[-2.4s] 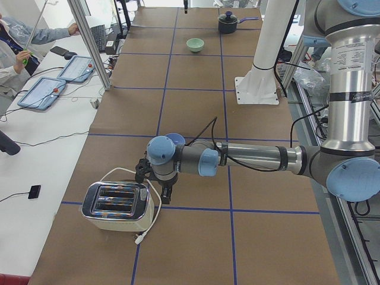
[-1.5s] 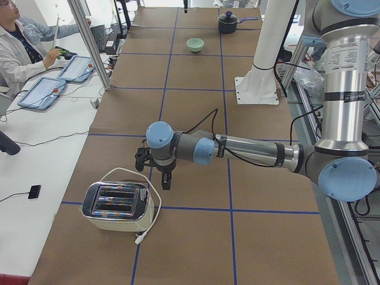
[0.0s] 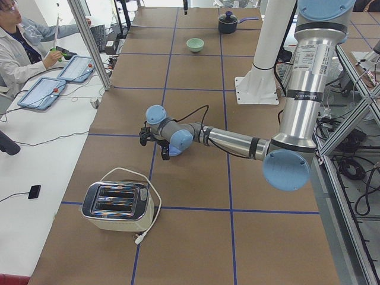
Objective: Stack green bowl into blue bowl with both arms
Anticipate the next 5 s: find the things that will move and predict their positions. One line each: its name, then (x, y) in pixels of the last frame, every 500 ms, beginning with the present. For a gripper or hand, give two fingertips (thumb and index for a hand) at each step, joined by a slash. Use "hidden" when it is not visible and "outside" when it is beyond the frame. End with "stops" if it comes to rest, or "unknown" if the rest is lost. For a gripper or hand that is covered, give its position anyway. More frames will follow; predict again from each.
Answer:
blue bowl: (173, 144) (173, 144) (173, 144) (172, 144) (171, 142) (169, 137) (169, 128) (174, 109) (180, 90) (185, 83) (189, 84)
robot's left gripper: (167, 158)/(168, 143) (170, 157)/(171, 143) (171, 159)/(172, 147) (171, 158)/(171, 149) (171, 152)/(171, 152) (170, 150)/(170, 149) (169, 135)/(169, 135) (173, 112)/(173, 111) (187, 95)/(186, 94) (191, 90)/(190, 90) (195, 90)/(195, 90)

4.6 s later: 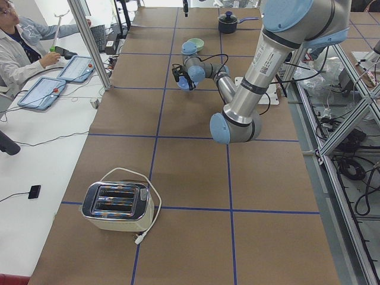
blue bowl: (186, 83) (189, 84) (193, 85) (194, 85) hidden hidden hidden (194, 85) stops
hand on the right: (88, 26)/(91, 23) (88, 26)/(91, 23) (88, 26)/(91, 23) (88, 26)/(91, 23) (88, 26)/(91, 23) (88, 26)/(91, 23) (88, 26)/(91, 23) (88, 26)/(91, 23) (87, 26)/(90, 23) (78, 32)/(82, 30) (67, 41)/(73, 40)
robot's left gripper: (191, 90)/(191, 90) (196, 91)/(195, 90) (197, 91)/(196, 90) (197, 91)/(195, 84) (191, 88)/(188, 76) (181, 102)/(179, 90) (176, 118)/(177, 105) (175, 127)/(176, 114) stops
robot's right gripper: (186, 15)/(185, 10) (186, 16)/(185, 11) (186, 16)/(185, 11) (185, 16)/(183, 11) (184, 18)/(182, 13) (190, 23)/(187, 19) (192, 33)/(189, 30) (193, 37)/(190, 34) (194, 40)/(191, 37) (194, 41)/(192, 39) (193, 41)/(192, 41)

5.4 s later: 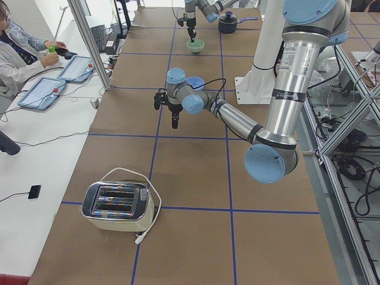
green bowl: (195, 45) (191, 48) (187, 51) (185, 55) (188, 63) (192, 72) (192, 75) (192, 78) (192, 78) (193, 80) (194, 82)
robot's right gripper: (192, 41)/(192, 41) (189, 41)/(189, 40) (185, 42)/(185, 42) (184, 49)/(184, 49) (189, 57)/(189, 57) (191, 67)/(191, 66) (189, 72)/(189, 72) stops

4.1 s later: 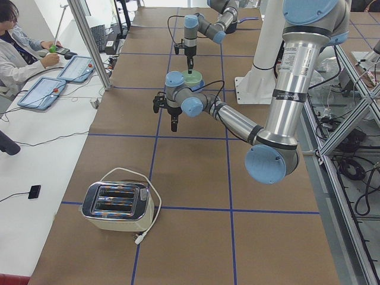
green-handled reacher stick: (59, 31) (58, 31) (58, 31) (54, 28) (50, 26) (47, 25) (46, 25) (45, 25) (41, 25) stops
hand on the left: (55, 53)/(59, 56) (55, 53)/(59, 56) (55, 53)/(59, 56) (53, 51)/(57, 54) (52, 49)/(56, 53) (50, 48)/(55, 51) (50, 46)/(54, 48) stops
hand on the right: (55, 47)/(62, 46) (59, 48)/(67, 45) (63, 47)/(71, 42) (57, 32)/(62, 27) (51, 17)/(53, 12) (52, 10)/(55, 7) (57, 7)/(62, 6) (62, 4)/(70, 5) (75, 16)/(81, 14) (84, 25)/(89, 22) (84, 25)/(89, 22)
robot's left gripper: (174, 131)/(176, 118) (174, 131)/(176, 119) (174, 132)/(176, 119) (174, 131)/(176, 119) (173, 130)/(175, 117) (167, 142)/(170, 127) (166, 163)/(171, 146) (170, 181)/(175, 163) (173, 194)/(178, 174) (177, 204)/(182, 184) (181, 205)/(184, 185)
robot's right gripper: (189, 73)/(189, 72) (189, 73)/(189, 73) (190, 74)/(189, 73) (190, 75)/(189, 69) (188, 67)/(187, 61) (183, 57)/(182, 51) (179, 40)/(179, 35) (184, 20)/(184, 14) (188, 9)/(189, 5) (191, 7)/(192, 2) (192, 7)/(193, 2)

